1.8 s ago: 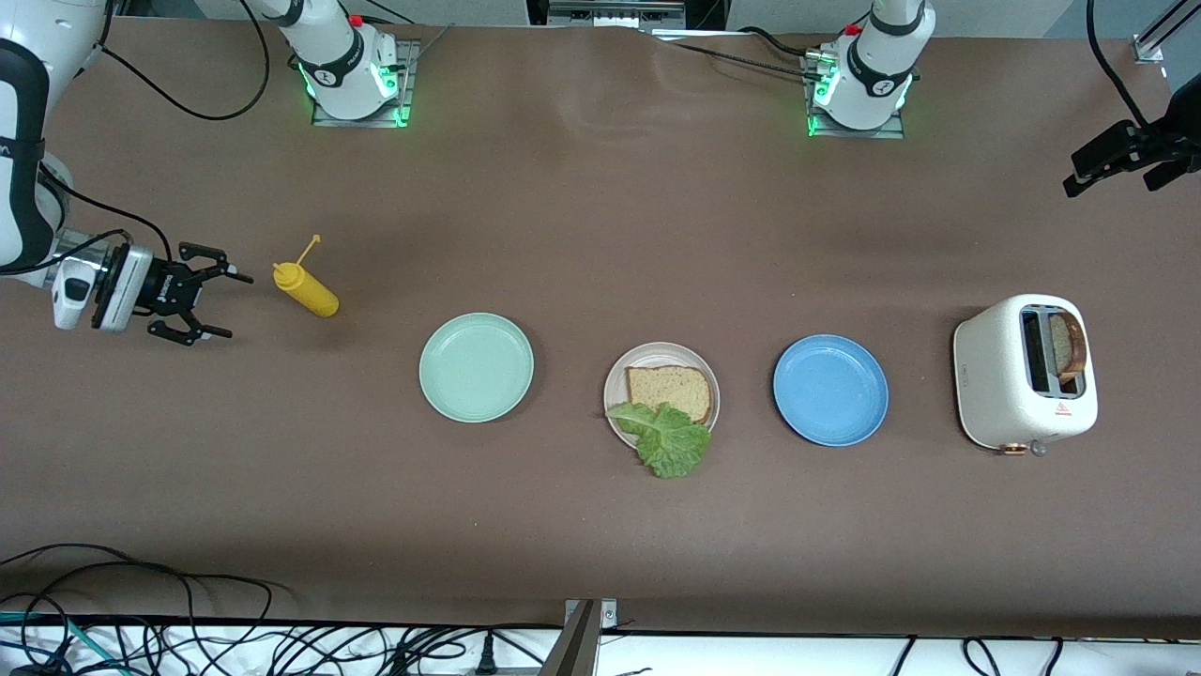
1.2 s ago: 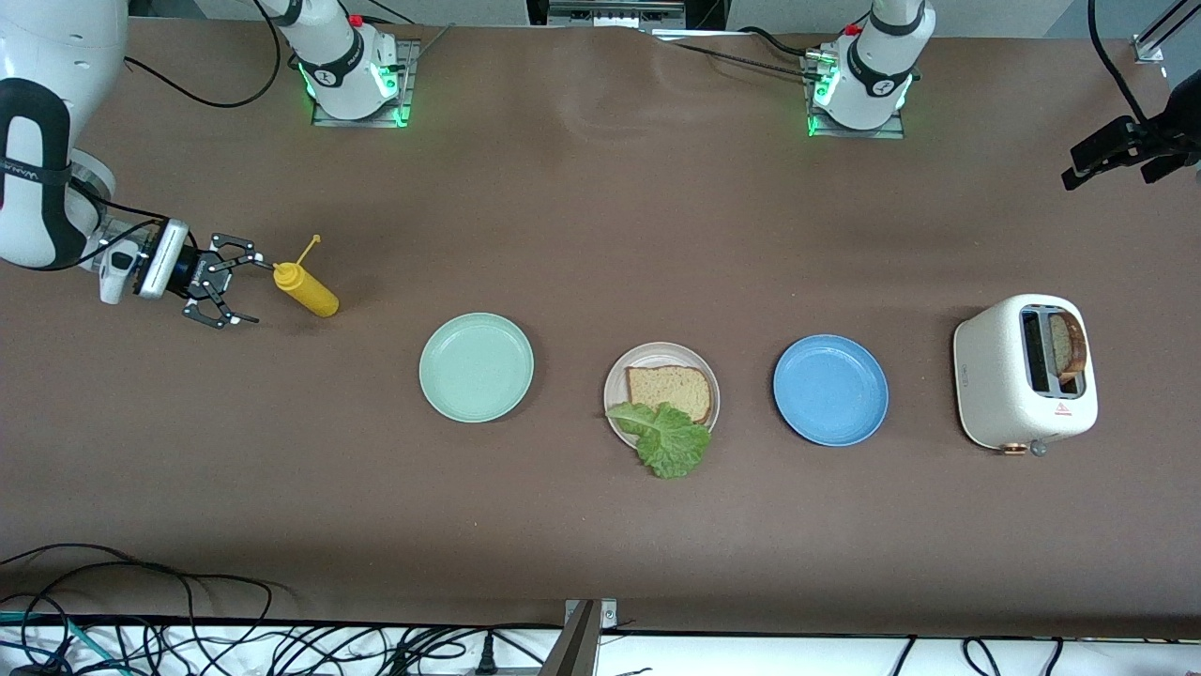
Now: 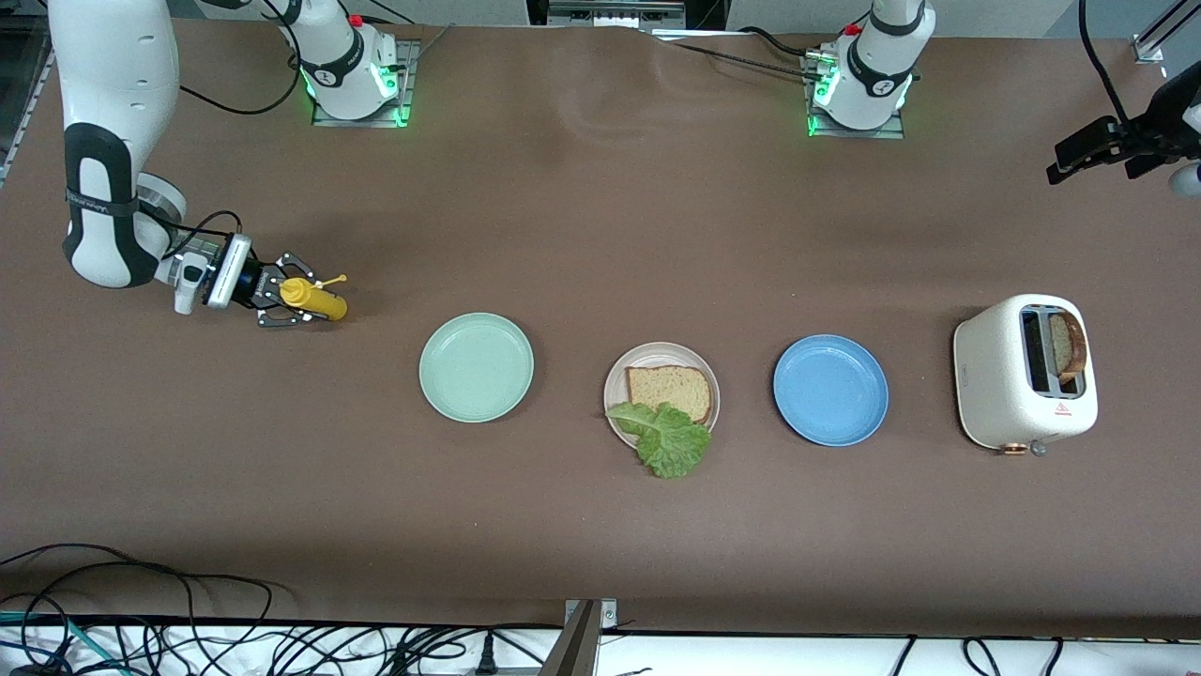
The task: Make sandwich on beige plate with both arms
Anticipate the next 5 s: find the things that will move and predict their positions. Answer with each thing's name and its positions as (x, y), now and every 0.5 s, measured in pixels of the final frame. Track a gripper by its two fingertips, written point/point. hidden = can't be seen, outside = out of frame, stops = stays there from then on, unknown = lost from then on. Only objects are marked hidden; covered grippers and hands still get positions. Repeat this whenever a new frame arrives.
yellow mustard bottle: (313, 299) (302, 345) (350, 386) (425, 398) (482, 383) (523, 374) (542, 378) (541, 380) (517, 383) (438, 395) (339, 390)
robot's left gripper: (1053, 176)/(1126, 170) (1076, 199)/(1157, 192) (1087, 216)/(1168, 208) (1099, 216)/(1183, 208) (1100, 218)/(1183, 209) (1101, 218)/(1184, 209) (1102, 218)/(1185, 209) (1103, 218)/(1186, 209) (1113, 218)/(1196, 207) (1112, 218)/(1195, 208) (1093, 242)/(1171, 232)
robot's right gripper: (328, 316)/(335, 295) (316, 362)/(322, 344) (346, 398)/(350, 383) (405, 404)/(411, 390) (455, 387)/(461, 374) (517, 380)/(521, 368) (520, 389)/(521, 378) (522, 391)/(523, 379) (502, 395)/(507, 383) (427, 387)/(437, 374) (293, 386)/(303, 372)

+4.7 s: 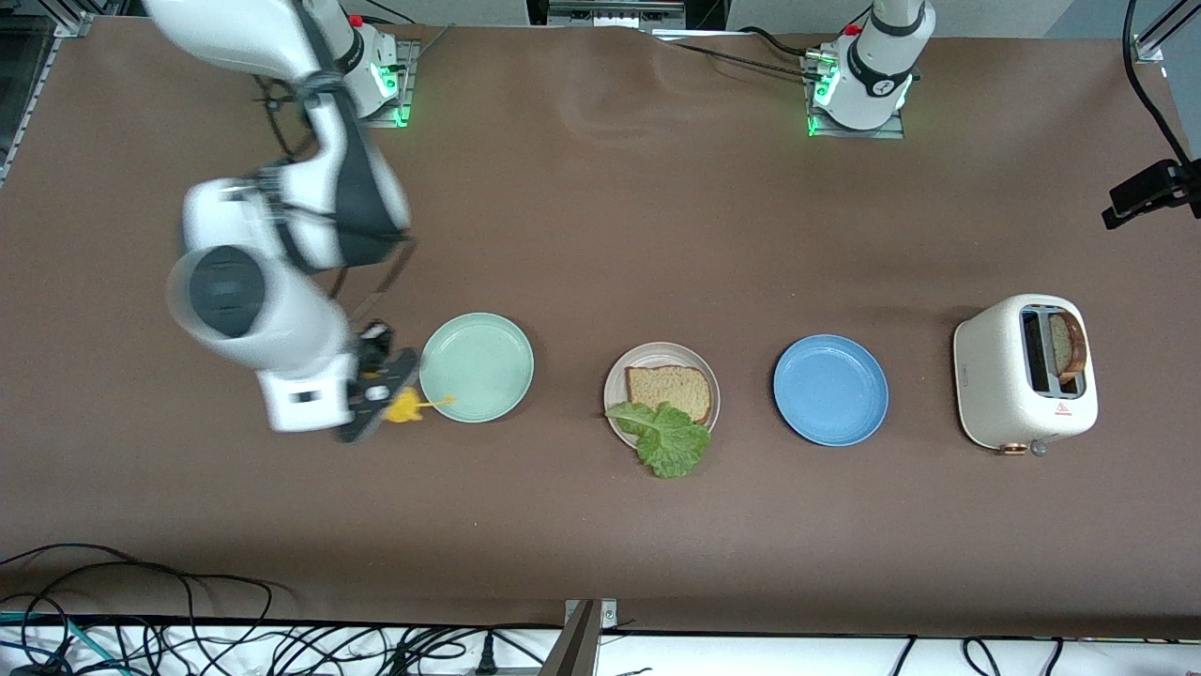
yellow mustard bottle: (398, 402) (301, 382) (277, 361) (292, 339) (307, 325) stops
bread slice with brown crust: (1064, 349) (1064, 349) (1064, 349) (1064, 349) (1064, 349) (1065, 349) (1069, 346) (1078, 333) (1039, 316) (888, 328) (705, 346)
robot's left gripper: (1109, 220)/(1191, 210) (1095, 253)/(1174, 242) (1092, 300)/(1164, 290) (1067, 341)/(1134, 337) (1065, 344)/(1128, 341) (1056, 344)/(1111, 343) (1064, 340)/(1076, 340) (1087, 319)/(1095, 319) (1071, 291)/(1077, 291) (896, 307)/(900, 307) (714, 326)/(717, 326)
robot's right gripper: (366, 389)/(378, 375) (278, 381)/(286, 367) (287, 370)/(291, 355) (312, 348)/(316, 334) (322, 336)/(326, 323) (324, 339)/(330, 322) (304, 350)/(319, 309) (252, 336)/(269, 291) (161, 344)/(189, 298) (124, 337)/(173, 301) (131, 305)/(199, 299)

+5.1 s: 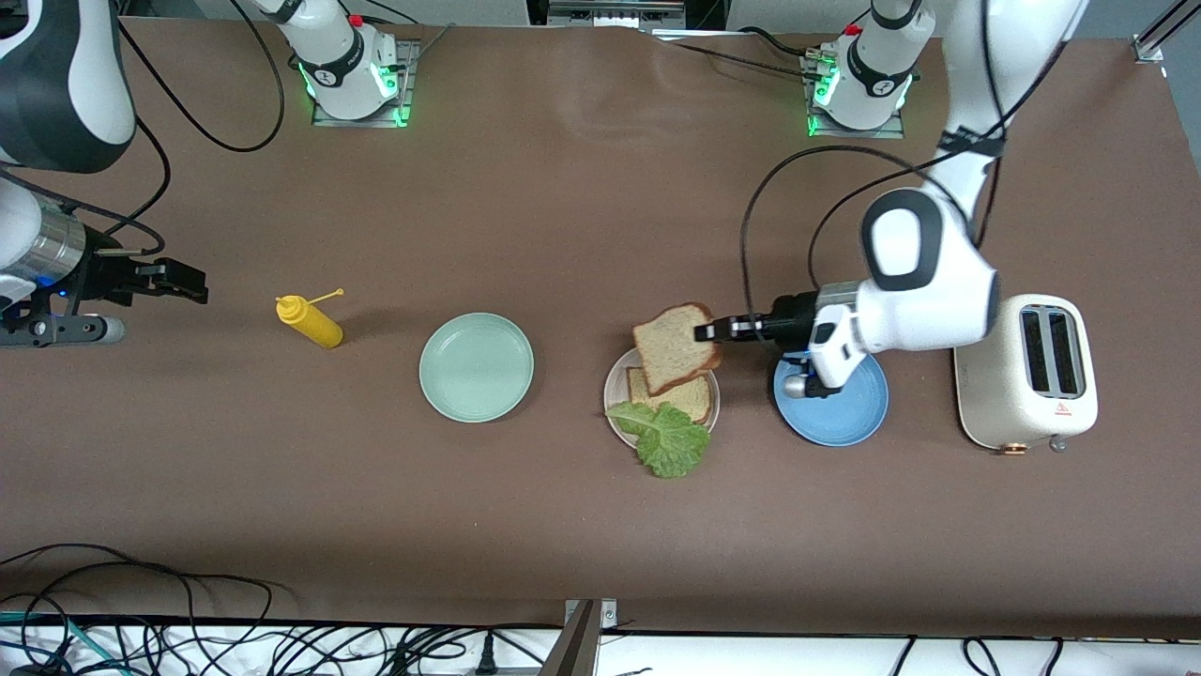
bread slice with brown crust: (676, 349) (650, 374) (656, 381) (666, 387) stops
robot's left gripper: (699, 331)/(702, 331) (663, 361)/(666, 361) (671, 370)/(675, 369) (684, 383)/(708, 377) (707, 399)/(737, 388) (782, 417)/(807, 403) (894, 368)/(923, 361) (996, 259)/(1057, 264) (1060, 157)/(1138, 160) (1013, 154)/(1092, 162) (1031, 170)/(1110, 178)
robot's right gripper: (131, 300)/(200, 297) (123, 291)/(191, 300) (123, 289)/(191, 302) (122, 287)/(189, 301) (104, 283)/(171, 300) (102, 281)/(168, 298) stops

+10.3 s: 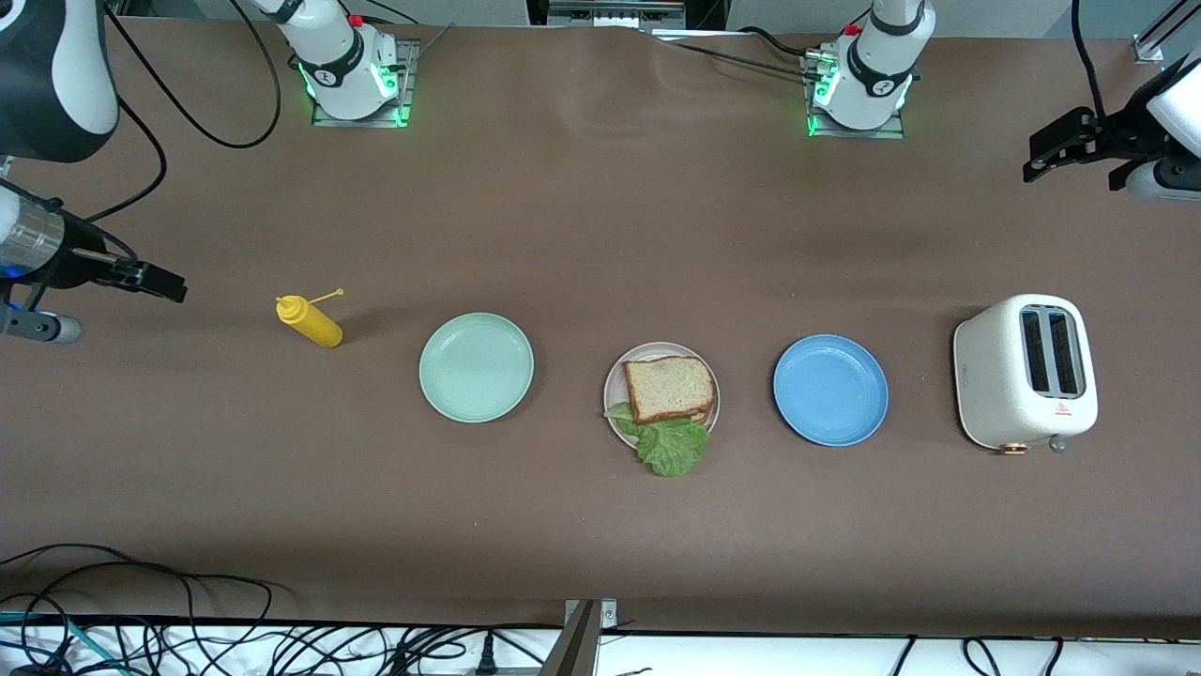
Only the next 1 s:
robot's right gripper: (110, 280)/(178, 295) (164, 282)/(227, 296) (203, 284)/(266, 298)

